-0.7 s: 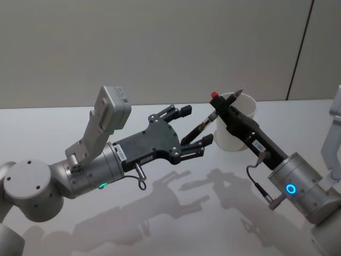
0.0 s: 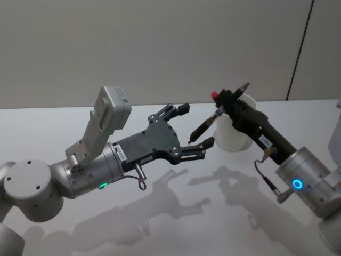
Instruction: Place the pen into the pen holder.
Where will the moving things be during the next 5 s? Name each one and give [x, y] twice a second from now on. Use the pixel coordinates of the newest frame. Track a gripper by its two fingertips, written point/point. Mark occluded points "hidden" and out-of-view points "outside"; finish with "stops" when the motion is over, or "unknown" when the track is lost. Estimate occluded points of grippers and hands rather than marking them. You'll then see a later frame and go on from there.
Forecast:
black and silver pen: [218, 113] [238, 96] [257, 78] [257, 78] [255, 79] [249, 92] [247, 109] [245, 110] [241, 110] stops
robot's left gripper: [188, 108]/[211, 140] [188, 108]/[211, 140] [188, 108]/[211, 140] [188, 108]/[211, 140] [188, 108]/[211, 140] [188, 108]/[211, 140] [188, 108]/[211, 140] [188, 108]/[211, 140] [188, 108]/[211, 140] [185, 106]/[209, 136] [173, 99]/[201, 124]
robot's right gripper: [222, 91]/[225, 92] [244, 74]/[248, 73] [255, 60]/[260, 58] [256, 57]/[262, 55] [250, 61]/[255, 59] [243, 73]/[249, 71] [233, 79]/[252, 72] [227, 78]/[260, 67] [237, 68]/[271, 57] [243, 75]/[278, 65] [255, 103]/[291, 92]

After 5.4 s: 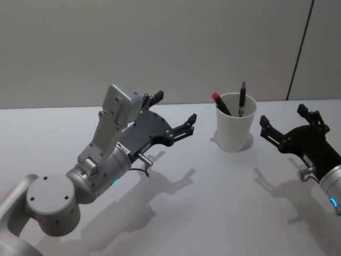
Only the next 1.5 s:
robot's left gripper: [162, 95]/[192, 117] [146, 91]/[179, 109] [141, 90]/[176, 108] [141, 90]/[175, 107]

